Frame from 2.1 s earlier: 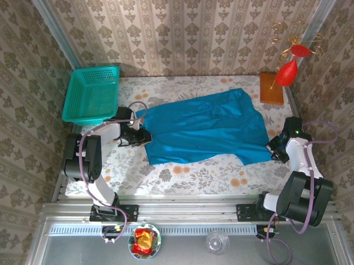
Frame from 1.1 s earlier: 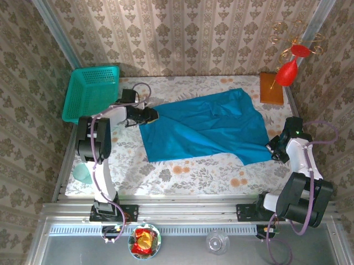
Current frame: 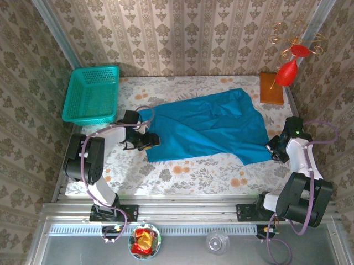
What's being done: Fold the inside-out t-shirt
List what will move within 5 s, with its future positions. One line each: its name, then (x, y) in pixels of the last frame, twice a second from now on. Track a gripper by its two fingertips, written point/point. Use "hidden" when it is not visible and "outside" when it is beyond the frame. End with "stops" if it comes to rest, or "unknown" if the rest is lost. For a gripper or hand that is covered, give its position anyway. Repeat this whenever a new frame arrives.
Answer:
blue t-shirt: (207, 127) (207, 127) (207, 127) (204, 122) (200, 115) (212, 103) (199, 100) (191, 94) (196, 92) (194, 99) (196, 41)
robot's left gripper: (151, 147)/(159, 144) (155, 142)/(161, 140) (156, 141)/(161, 140) (157, 142)/(159, 141) (154, 128)/(155, 128) (120, 76)/(121, 76) (89, 43)/(89, 43) (86, 49)/(87, 49) (76, 53)/(77, 53) (102, 41)/(103, 41) (107, 3)/(107, 3)
robot's right gripper: (272, 153)/(272, 153) (272, 153)/(272, 153) (271, 153)/(272, 153) (271, 153)/(272, 153) (270, 143)/(270, 143) (294, 88)/(295, 88) (317, 52)/(317, 52) (320, 55)/(320, 55) (340, 53)/(340, 54) (303, 35)/(303, 35) (300, 3)/(300, 3)

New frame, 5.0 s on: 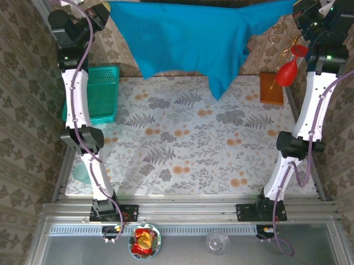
blue t-shirt: (196, 41) (199, 66) (196, 98) (194, 108) (192, 118) (191, 122) (191, 123) (191, 125) (192, 126) stops
robot's left gripper: (107, 5)/(107, 5) (122, 65)/(122, 65) (130, 127)/(130, 127) (123, 147)/(128, 144) (123, 148)/(130, 144) (126, 148)/(132, 145) (127, 147)/(133, 144) (128, 148)/(134, 145) (128, 148)/(134, 145) (133, 148)/(140, 145) (128, 162)/(136, 159)
robot's right gripper: (299, 3)/(299, 3) (271, 67)/(272, 67) (250, 138)/(250, 138) (254, 150)/(259, 154) (228, 150)/(237, 152) (213, 158)/(225, 161) (207, 170)/(222, 173) (203, 170)/(219, 173) (200, 162)/(216, 168) (227, 164)/(241, 177) (241, 159)/(253, 173)

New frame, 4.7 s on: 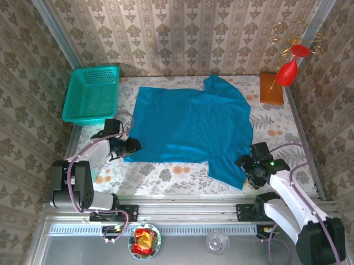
blue t-shirt: (192, 128) (192, 129) (192, 129) (196, 138) stops
robot's left gripper: (133, 151)/(140, 148) (126, 163)/(134, 159) (134, 150)/(141, 146) (133, 164)/(140, 159) (133, 152)/(140, 148) (143, 105)/(143, 105) (148, 100)/(148, 100) (139, 101)/(140, 101) (143, 100)/(144, 99) (150, 98)/(153, 97) (142, 117)/(145, 115)
robot's right gripper: (238, 165)/(250, 180) (235, 153)/(247, 165) (226, 147)/(238, 159) (237, 155)/(248, 169) (237, 142)/(249, 153) (225, 110)/(234, 117) (214, 89)/(220, 95) (222, 87)/(228, 95) (218, 83)/(224, 91) (210, 79)/(215, 87) (200, 79)/(204, 86)

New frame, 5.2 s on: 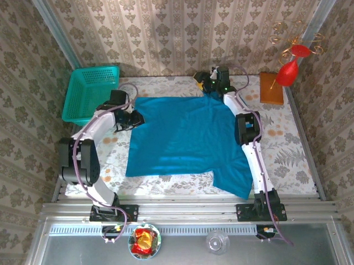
robot's left gripper: (140, 124)/(143, 123) (138, 135)/(141, 133) (125, 158)/(130, 156) (124, 173)/(128, 171) (124, 177)/(129, 174) (128, 175)/(129, 174) (128, 171)/(128, 171) (128, 170)/(128, 170) stops
robot's right gripper: (194, 77)/(198, 83) (197, 72)/(202, 78) (208, 96)/(215, 102) (219, 117)/(228, 123) (222, 125)/(231, 131) (228, 138)/(238, 144) (247, 174)/(255, 183) (247, 179)/(253, 187) (247, 184)/(252, 192) (243, 183)/(247, 191) (244, 181)/(244, 182)

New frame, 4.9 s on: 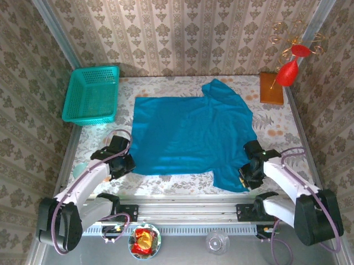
blue t-shirt: (196, 137) (197, 137) (199, 137) (198, 131) (198, 128) stops
robot's left gripper: (129, 169)/(129, 169) (127, 166)/(127, 166) (126, 158)/(127, 158) (129, 144)/(129, 144) (131, 141)/(131, 141) (132, 137)/(135, 136) (135, 137)/(138, 136) (137, 153)/(138, 153) (135, 155)/(135, 155) (133, 156)/(134, 156) (132, 157)/(133, 157)
robot's right gripper: (243, 182)/(244, 184) (249, 181)/(250, 181) (252, 166)/(252, 166) (245, 141)/(246, 142) (245, 135)/(245, 135) (243, 132)/(247, 136) (240, 132)/(249, 140) (223, 143)/(234, 154) (220, 140)/(229, 151) (224, 143)/(233, 154) (223, 136)/(229, 145)

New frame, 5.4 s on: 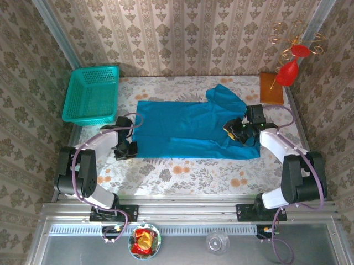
robot's right gripper: (225, 128)/(229, 133) (226, 139)/(232, 145) (226, 130)/(226, 130) (224, 123)/(224, 124) (227, 120)/(235, 126) (237, 143)/(251, 152) (241, 138)/(253, 149) (238, 134)/(248, 146) (236, 129)/(246, 139) (230, 126)/(236, 134) (232, 108)/(237, 116)

